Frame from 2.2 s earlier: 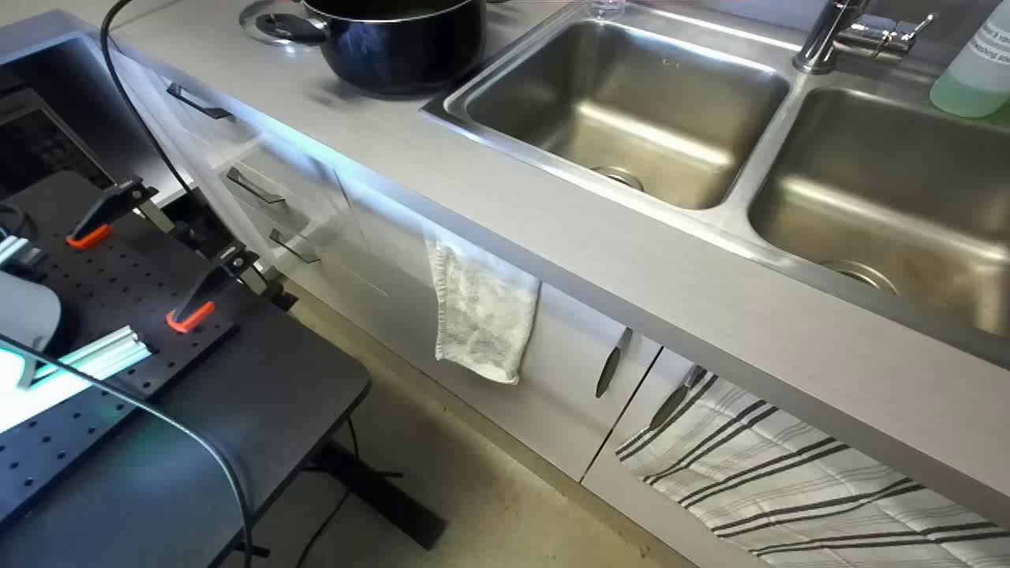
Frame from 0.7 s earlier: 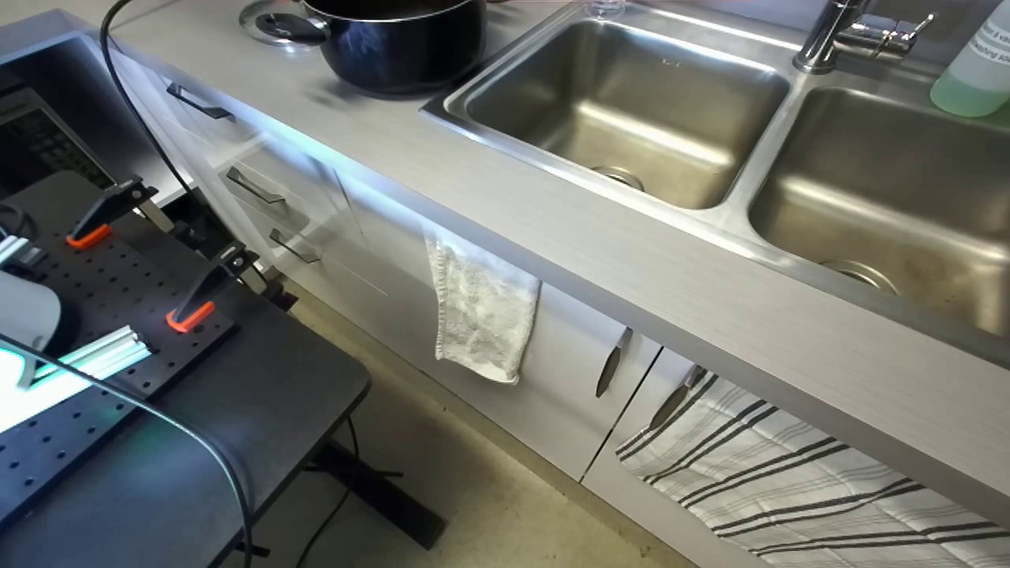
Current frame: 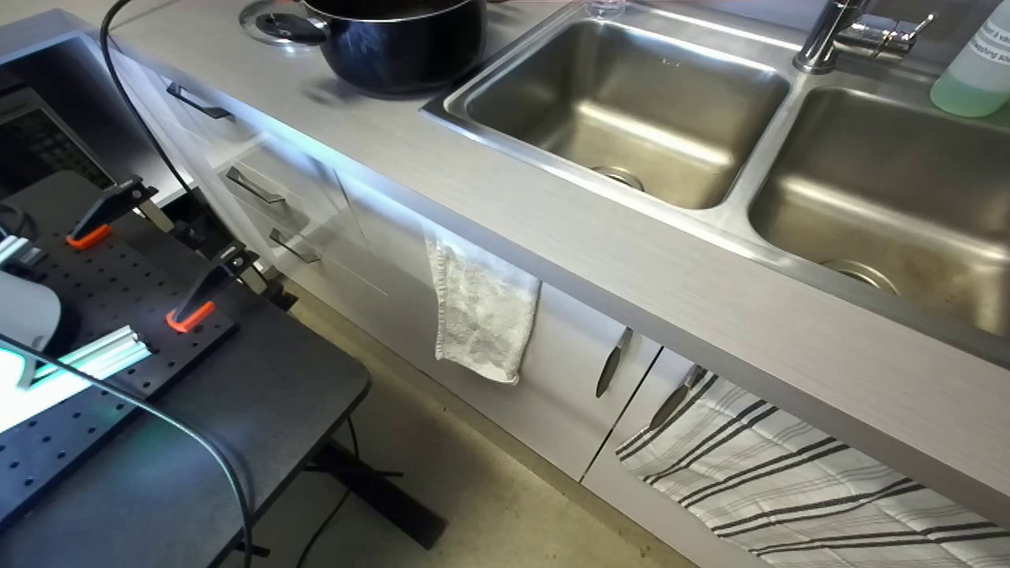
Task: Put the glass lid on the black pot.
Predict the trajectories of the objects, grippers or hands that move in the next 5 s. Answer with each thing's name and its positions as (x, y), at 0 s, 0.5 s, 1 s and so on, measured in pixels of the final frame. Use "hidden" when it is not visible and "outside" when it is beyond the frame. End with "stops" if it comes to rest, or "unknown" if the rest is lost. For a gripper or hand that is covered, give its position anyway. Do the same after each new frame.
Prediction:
glass lid: (306, 16) (306, 16) (306, 16) (306, 16) (306, 16) (306, 16) (307, 16) (301, 14) (268, 6) (246, 0) hidden

